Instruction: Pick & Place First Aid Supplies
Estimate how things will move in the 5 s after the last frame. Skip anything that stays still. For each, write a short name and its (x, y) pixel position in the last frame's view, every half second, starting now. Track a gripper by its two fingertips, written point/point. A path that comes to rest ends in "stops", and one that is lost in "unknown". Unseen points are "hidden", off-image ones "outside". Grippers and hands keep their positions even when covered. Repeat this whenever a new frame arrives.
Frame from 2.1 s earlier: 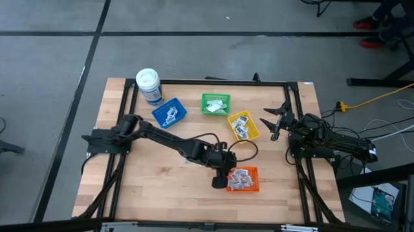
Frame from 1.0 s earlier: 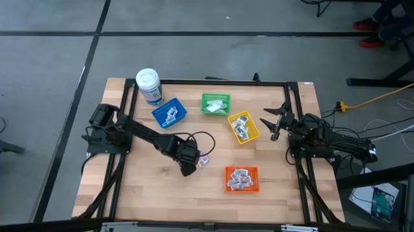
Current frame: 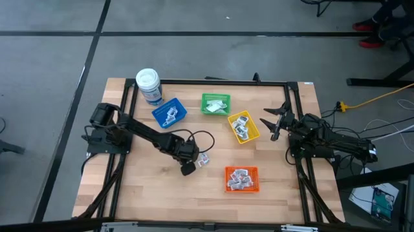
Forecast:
small white sachet: hidden (201, 153) (207, 157) (227, 164) (242, 175) (240, 177) stops
small white sachet: (202, 162) (202, 162) (202, 162) (202, 162) (202, 162) (202, 162) hidden hidden hidden hidden (217, 177)
robot's left gripper: (189, 159)/(189, 159) (196, 154)/(196, 154) (204, 153)/(204, 153) (225, 165)/(225, 165) (241, 179)/(241, 179) (240, 174)/(240, 176) (215, 168)/(214, 174) (208, 161)/(208, 166) (203, 164)/(204, 168) (202, 167)/(202, 168) (210, 182)/(210, 182)

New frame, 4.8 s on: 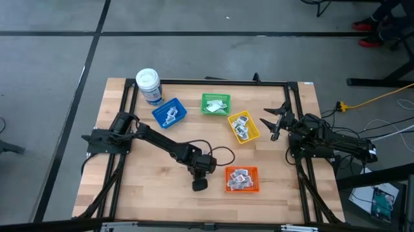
small white sachet: hidden (224, 174) (239, 171) (244, 174) (243, 174) (241, 173) (241, 173) (241, 173) (241, 173) (241, 173) hidden
small white sachet: hidden hidden (203, 157) hidden hidden hidden hidden (203, 157) (202, 163) (207, 166) (222, 173)
robot's left gripper: (203, 176)/(203, 176) (225, 180)/(225, 180) (237, 174)/(237, 174) (243, 179)/(243, 179) (235, 177)/(234, 181) (217, 156)/(215, 163) (205, 148)/(203, 154) (205, 150)/(202, 155) (205, 158)/(204, 160) (207, 162)/(207, 162) (225, 162)/(225, 162)

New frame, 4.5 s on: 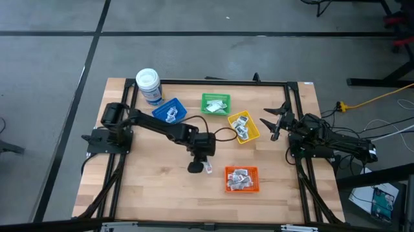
small white sachet: (207, 166) (222, 173) (238, 180) (249, 185) (245, 184) (240, 184) stops
robot's left gripper: (207, 162)/(207, 162) (225, 162)/(225, 162) (248, 172)/(248, 172) (243, 182)/(243, 182) (240, 174)/(241, 179) (214, 154)/(215, 160) (187, 143)/(186, 149) (173, 134)/(172, 140) (166, 128)/(166, 134) (165, 126)/(164, 131) (165, 127)/(164, 131)

